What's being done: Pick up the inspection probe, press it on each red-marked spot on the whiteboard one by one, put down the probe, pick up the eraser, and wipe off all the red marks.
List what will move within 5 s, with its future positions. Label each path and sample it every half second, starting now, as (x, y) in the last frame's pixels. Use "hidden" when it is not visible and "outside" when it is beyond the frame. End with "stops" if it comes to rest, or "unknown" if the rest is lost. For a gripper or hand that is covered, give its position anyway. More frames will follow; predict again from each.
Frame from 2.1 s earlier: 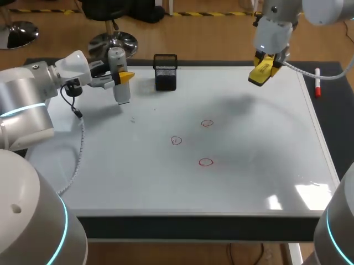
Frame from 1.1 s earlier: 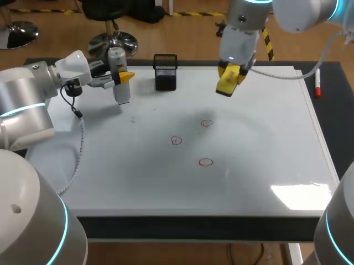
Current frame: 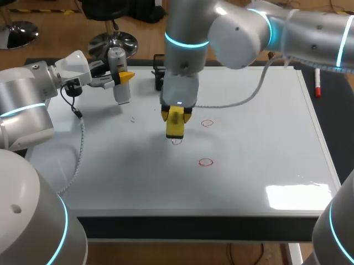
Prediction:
yellow whiteboard eraser: (175, 121) (169, 134) (166, 142) (168, 144) (172, 145) (179, 147) (184, 147) (185, 131) (195, 108) (217, 89) (240, 77)
robot's right gripper: (176, 119) (169, 132) (165, 139) (168, 141) (174, 142) (181, 145) (187, 146) (184, 126) (191, 109) (222, 84) (245, 74)

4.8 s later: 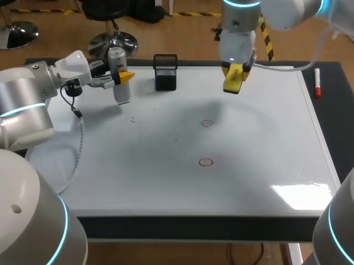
grey cylindrical inspection probe: (119, 76) (119, 76) (119, 76) (119, 76) (120, 76) (121, 76) (130, 75) (150, 73) (171, 73) (188, 78) (201, 86)
yellow whiteboard eraser: (234, 78) (249, 76) (251, 71) (253, 70) (252, 69) (251, 67) stops
robot's left gripper: (125, 66) (125, 66) (125, 66) (125, 66) (125, 66) (125, 66) (136, 65) (159, 61) (178, 66) (196, 70) (211, 79)
robot's right gripper: (236, 76) (253, 74) (256, 69) (255, 69) (254, 66) stops

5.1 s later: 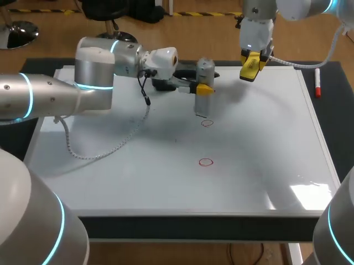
grey cylindrical inspection probe: (204, 87) (208, 96) (207, 98) (209, 100) (210, 100) (210, 100) (210, 100) (209, 97) (201, 83) (176, 67) (152, 58)
robot's left gripper: (213, 81) (217, 90) (216, 92) (218, 94) (219, 94) (218, 94) (218, 95) (218, 93) (210, 76) (182, 60) (157, 50)

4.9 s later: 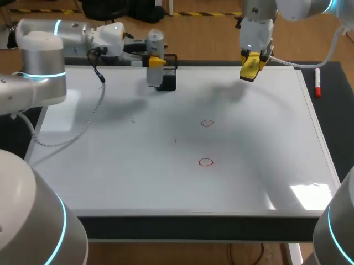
grey cylindrical inspection probe: (155, 58) (137, 56) (132, 56) stops
yellow whiteboard eraser: (251, 66) (251, 66) (251, 66) (251, 66) (240, 72) (223, 81) (209, 96) (202, 110) (200, 115) (199, 121) (200, 122)
robot's left gripper: (162, 52) (143, 48) (137, 48) stops
robot's right gripper: (254, 65) (254, 65) (254, 65) (254, 65) (245, 68) (226, 78) (211, 92) (203, 106) (200, 114) (200, 118) (202, 120)

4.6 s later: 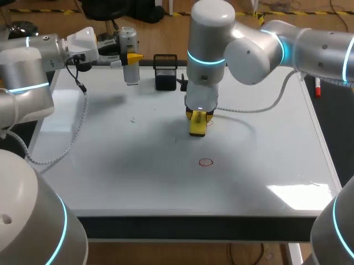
yellow whiteboard eraser: (199, 122) (201, 123) (203, 123) (212, 124) (220, 126) (222, 125) (226, 101) (236, 83) (240, 75) (241, 73) (241, 72)
robot's right gripper: (200, 118) (202, 120) (205, 121) (214, 122) (222, 124) (224, 122) (228, 99) (238, 79) (243, 71) stops

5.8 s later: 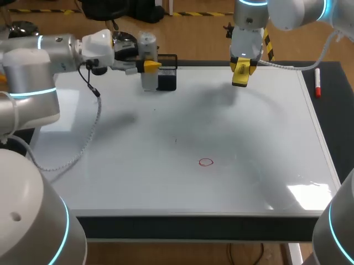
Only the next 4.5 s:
grey cylindrical inspection probe: (148, 62) (169, 84) (188, 103) (197, 115) (203, 126) (204, 133) (208, 136) stops
robot's left gripper: (155, 54) (175, 77) (198, 96) (208, 108) (212, 120) (214, 127) (218, 130) stops

